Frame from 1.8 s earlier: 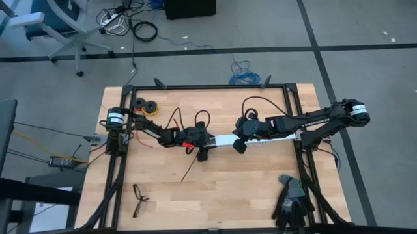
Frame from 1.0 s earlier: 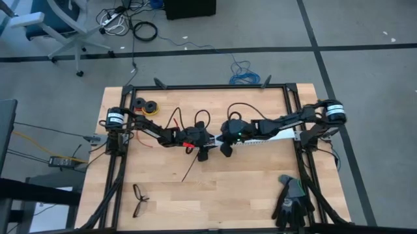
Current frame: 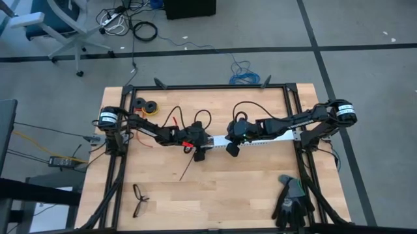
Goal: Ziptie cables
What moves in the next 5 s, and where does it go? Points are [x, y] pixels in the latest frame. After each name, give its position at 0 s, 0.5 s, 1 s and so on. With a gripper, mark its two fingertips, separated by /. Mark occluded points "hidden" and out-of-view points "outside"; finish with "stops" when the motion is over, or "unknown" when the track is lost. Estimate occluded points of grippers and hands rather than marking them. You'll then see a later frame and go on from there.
robot's right gripper: [225, 138]/[225, 138] [228, 140]/[228, 140] [237, 141]/[237, 141] [220, 142]/[220, 142] [220, 133]/[220, 133] [224, 132]/[224, 132] [226, 133]/[226, 133] [243, 138]/[243, 138] [232, 144]/[232, 144] [225, 135]/[225, 135] [215, 143]/[215, 143]

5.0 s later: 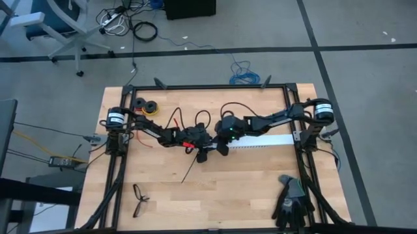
robot's right gripper: [215, 143]/[215, 143] [214, 140]/[214, 140] [216, 141]/[216, 141] [218, 141]/[218, 141] [223, 144]/[223, 144] [212, 148]/[212, 148] [220, 138]/[220, 138] [223, 144]/[223, 137] [227, 144]/[227, 142] [214, 147]/[214, 147] [221, 138]/[221, 138]

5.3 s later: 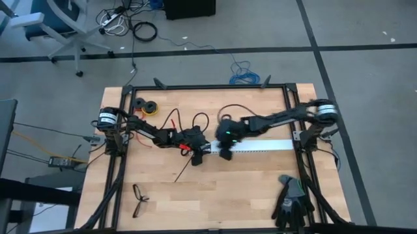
robot's right gripper: [221, 148]/[221, 148] [212, 141]/[212, 141] [214, 141]/[214, 141] [216, 141]/[216, 141] [216, 141]/[216, 141] [223, 139]/[223, 139] [222, 150]/[222, 150] [221, 142]/[221, 142] [213, 146]/[213, 146] [215, 141]/[215, 141] [217, 140]/[217, 140]

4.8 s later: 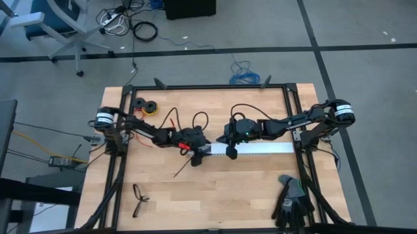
robot's right gripper: [217, 140]/[217, 140] [217, 141]/[217, 141] [218, 141]/[218, 141] [222, 149]/[222, 149] [209, 144]/[209, 144] [220, 150]/[220, 144] [221, 155]/[220, 143] [221, 153]/[220, 145] [216, 153]/[216, 144] [212, 151]/[211, 142] [213, 152]/[212, 140]

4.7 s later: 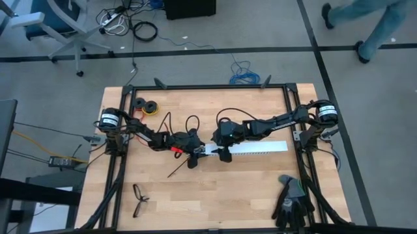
robot's left gripper: [208, 146]/[208, 155] [208, 147]/[208, 155] [209, 144]/[209, 157] [200, 147]/[200, 159] [198, 145]/[199, 157] [203, 146]/[204, 158] stops
robot's right gripper: [212, 152]/[211, 141] [214, 152]/[214, 140] [215, 153]/[215, 141] [216, 153]/[216, 141] [216, 152]/[216, 141] [216, 152]/[216, 141] [218, 157]/[217, 145] [222, 156]/[221, 144] [221, 155]/[220, 143] [219, 155]/[218, 144] [218, 154]/[217, 145]

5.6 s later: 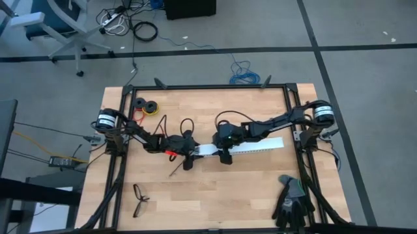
robot's left gripper: [203, 147]/[204, 157] [203, 147]/[204, 157] [203, 146]/[204, 157] [196, 147]/[197, 158] stops
robot's right gripper: [212, 153]/[212, 144] [204, 153]/[204, 143] [204, 154]/[203, 142] [206, 152]/[206, 141] [207, 153]/[206, 143] [207, 154]/[207, 147] [205, 149]/[205, 147] [203, 149]/[203, 149] [198, 152]/[198, 152] [203, 150]/[203, 150] [202, 154]/[202, 147]

